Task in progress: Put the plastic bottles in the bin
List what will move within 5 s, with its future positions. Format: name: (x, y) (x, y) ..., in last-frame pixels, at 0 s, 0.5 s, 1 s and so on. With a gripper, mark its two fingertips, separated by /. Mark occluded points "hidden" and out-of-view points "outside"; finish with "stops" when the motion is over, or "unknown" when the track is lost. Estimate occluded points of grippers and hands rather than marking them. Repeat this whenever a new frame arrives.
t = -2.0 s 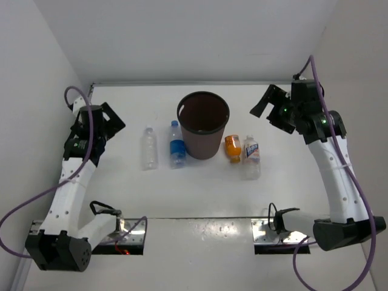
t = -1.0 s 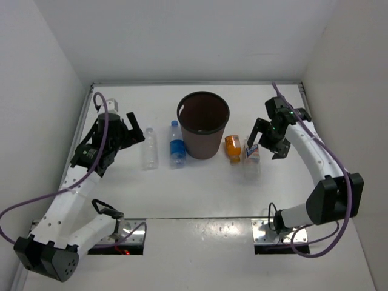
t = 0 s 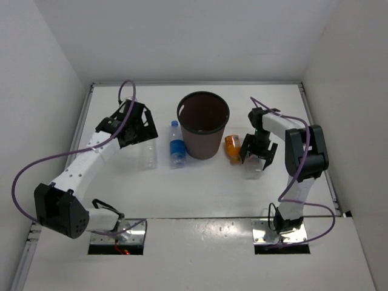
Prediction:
clear bottle with white, blue and orange label: (254, 158) (256, 156) (254, 108) (237, 74) (215, 83) (201, 107) (199, 120) (199, 124) stops
small orange bottle: (233, 149) (233, 149) (233, 149) (233, 149) (233, 149) (233, 149) (233, 149) (233, 149) (234, 149) (243, 147) (255, 92)
robot's left gripper: (131, 142)/(153, 135) (135, 146)/(157, 141) stops
robot's right gripper: (244, 163)/(263, 169) (247, 161)/(261, 166) (252, 109)/(267, 116) (233, 70)/(247, 77) (195, 97)/(210, 101) (197, 83)/(219, 86) (234, 85)/(258, 94) (235, 139)/(255, 147) (226, 149)/(243, 156) (234, 151)/(246, 156) (246, 98)/(259, 105)

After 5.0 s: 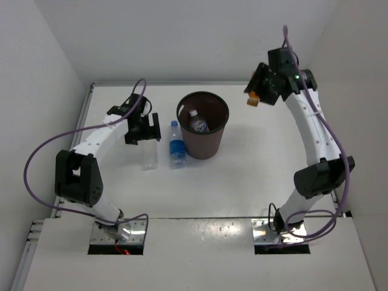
small orange bottle: (256, 89) (221, 106) (204, 119) (210, 127) (210, 128) (210, 128) (210, 128) (210, 128) (210, 128) (212, 128) (215, 127)
clear unlabelled bottle: (149, 148) (149, 148) (149, 148) (149, 148) (142, 140) (154, 75) (206, 95) (204, 108) (204, 113) (206, 113) (210, 112)
robot's left gripper: (138, 143)/(158, 140) (143, 142)/(161, 137) (135, 142)/(152, 135) (140, 151)/(157, 147) (140, 150)/(151, 147) (149, 87)/(161, 82) (202, 107)/(217, 105) (177, 89)/(200, 84) (153, 101)/(175, 93) (147, 152)/(165, 144) (156, 145)/(173, 137)
robot's right gripper: (246, 92)/(259, 100) (201, 96)/(215, 99) (200, 86)/(224, 90) (206, 93)/(230, 96) (216, 89)/(241, 92) (229, 92)/(255, 96) (237, 92)/(264, 98) (238, 98)/(264, 103) (238, 98)/(264, 103) (240, 99)/(267, 103) (241, 102)/(268, 106)

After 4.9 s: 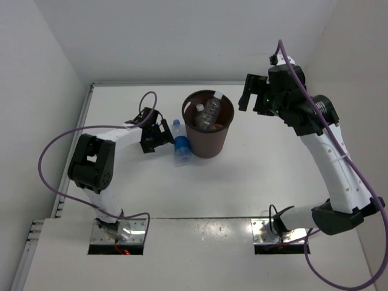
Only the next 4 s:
bottle with blue label and blue cap: (181, 142) (179, 145) (178, 146) (163, 102) (192, 88) (208, 99) (202, 104) stops
robot's left gripper: (155, 150)/(173, 143) (163, 139)/(179, 131) (175, 152)/(188, 147) (158, 123)/(167, 116) (196, 82)/(207, 78) (201, 107)/(216, 107) (187, 93)/(210, 91) (133, 91)/(156, 81) (123, 115)/(145, 108)

